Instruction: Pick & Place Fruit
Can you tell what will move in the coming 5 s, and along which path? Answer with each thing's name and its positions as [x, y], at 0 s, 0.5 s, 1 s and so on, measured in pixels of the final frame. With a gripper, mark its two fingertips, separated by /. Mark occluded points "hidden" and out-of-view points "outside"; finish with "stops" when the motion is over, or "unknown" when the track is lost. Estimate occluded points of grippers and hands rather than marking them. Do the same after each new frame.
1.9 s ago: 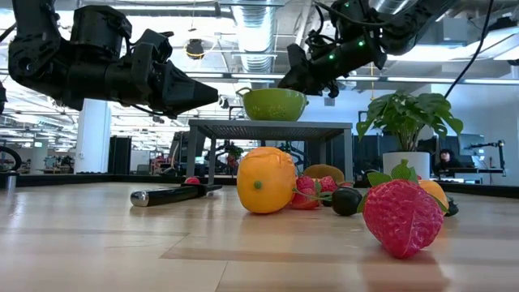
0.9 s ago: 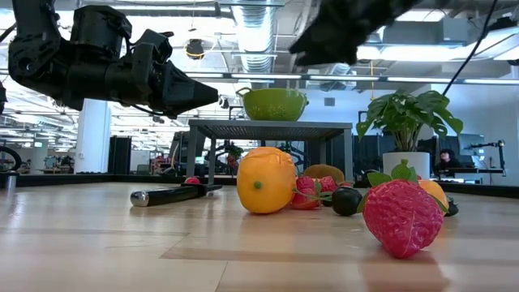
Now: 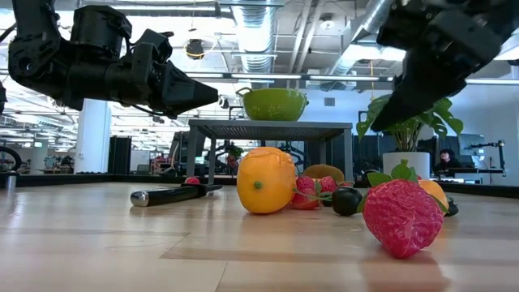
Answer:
small red raspberry: [327, 186] [327, 186] [327, 186] [327, 186] [327, 186] [314, 162] [292, 122] [271, 82] hidden hidden hidden
robot's right gripper: [377, 126]/[374, 131] [364, 146]/[364, 150] [349, 194]/[350, 191] [342, 189]/[343, 188] [343, 191]/[343, 191] [323, 162]/[323, 162] [261, 51]/[261, 51] [278, 83]/[278, 83] [284, 93]/[286, 93] [268, 66]/[278, 68] [274, 21]/[280, 34]

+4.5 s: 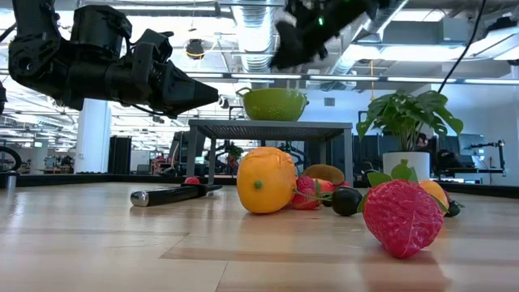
robot's right gripper: [268, 66]/[278, 68] [274, 21]/[280, 34] [340, 57]/[341, 71] [353, 131]/[356, 134] [368, 146]/[367, 152] [373, 192]/[371, 190] [376, 194]/[375, 192] [373, 190]/[373, 189] [362, 154]/[362, 154] [363, 153]/[363, 157] [375, 208]/[374, 205]

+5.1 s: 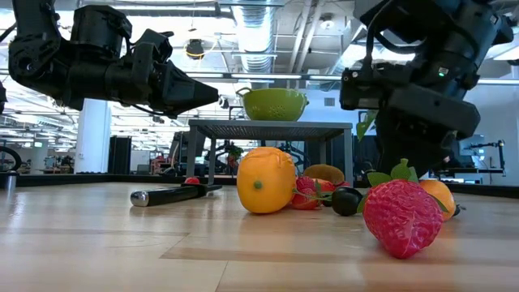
dark cherry: hidden hidden [345, 167] [257, 64] [268, 77] hidden hidden hidden hidden hidden hidden
red cherry with stem: hidden hidden [517, 201] [502, 201] [512, 201] [512, 203] [511, 203] [515, 202] [507, 202] [511, 203] [515, 202]
robot's right gripper: [375, 210]/[375, 206] [379, 210]/[378, 208] [340, 170]/[338, 170] [238, 55]/[240, 57] [264, 80]/[268, 81] [275, 89]/[279, 90] [272, 88]/[280, 90] [271, 72]/[282, 76] [306, 52]/[309, 58] [372, 59]/[364, 67] [467, 128]/[438, 124]

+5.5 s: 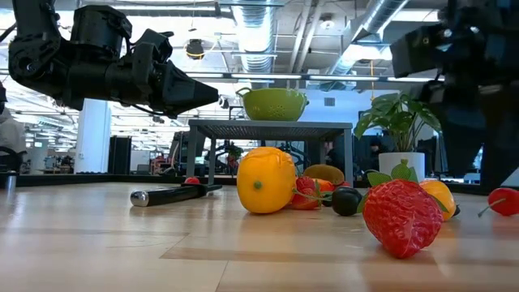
red cherry with stem: [504, 202] hidden hidden [491, 157] [419, 128] [307, 77] [274, 61] [281, 88] hidden hidden hidden
robot's left gripper: [218, 97]/[217, 92] [218, 97]/[217, 92] [218, 97]/[217, 92] [218, 97]/[217, 92] [218, 97]/[217, 92] [218, 97]/[217, 92] [218, 97]/[217, 92] [222, 57]/[221, 47] [212, 24]/[210, 13] outside outside
robot's right gripper: [488, 186]/[459, 177] [517, 223]/[491, 214] outside [493, 196]/[493, 196] [403, 137]/[403, 137] [292, 80]/[292, 80] [261, 59]/[261, 59] [269, 85]/[269, 85] [268, 84]/[270, 85] [269, 70]/[275, 74] [301, 63]/[303, 69]

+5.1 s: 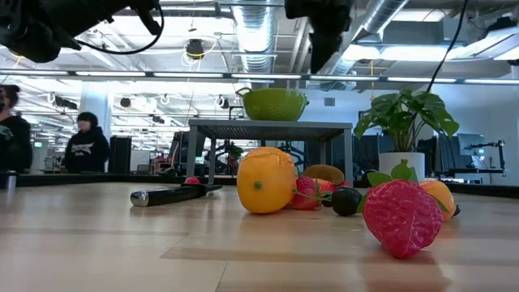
robot's right gripper: [315, 68]/[315, 73] [344, 71]/[339, 77] [419, 107]/[411, 110] [413, 110]/[410, 115] [412, 154]/[411, 156] [412, 159]/[410, 163] [413, 193]/[409, 192] [412, 207]/[408, 204] [405, 205]/[402, 203] [412, 205]/[410, 203] [321, 121]/[320, 123]

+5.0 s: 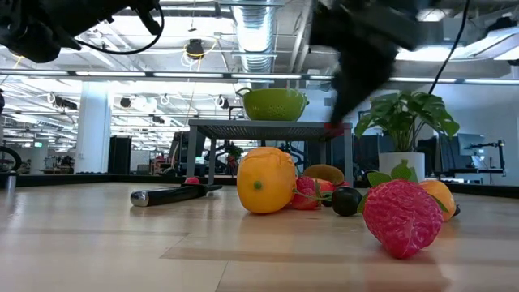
small dark red berry: [334, 127] [259, 34] hidden hidden hidden hidden hidden hidden hidden hidden hidden
robot's right gripper: [331, 130]/[329, 131] [253, 36]/[255, 39] [280, 90]/[283, 92] [282, 97]/[289, 98] [285, 69]/[293, 74] [343, 66]/[338, 74] [381, 94]/[373, 94] [438, 70]/[426, 82] [481, 113]/[468, 119] [426, 100]/[419, 110] [416, 102]/[411, 113]

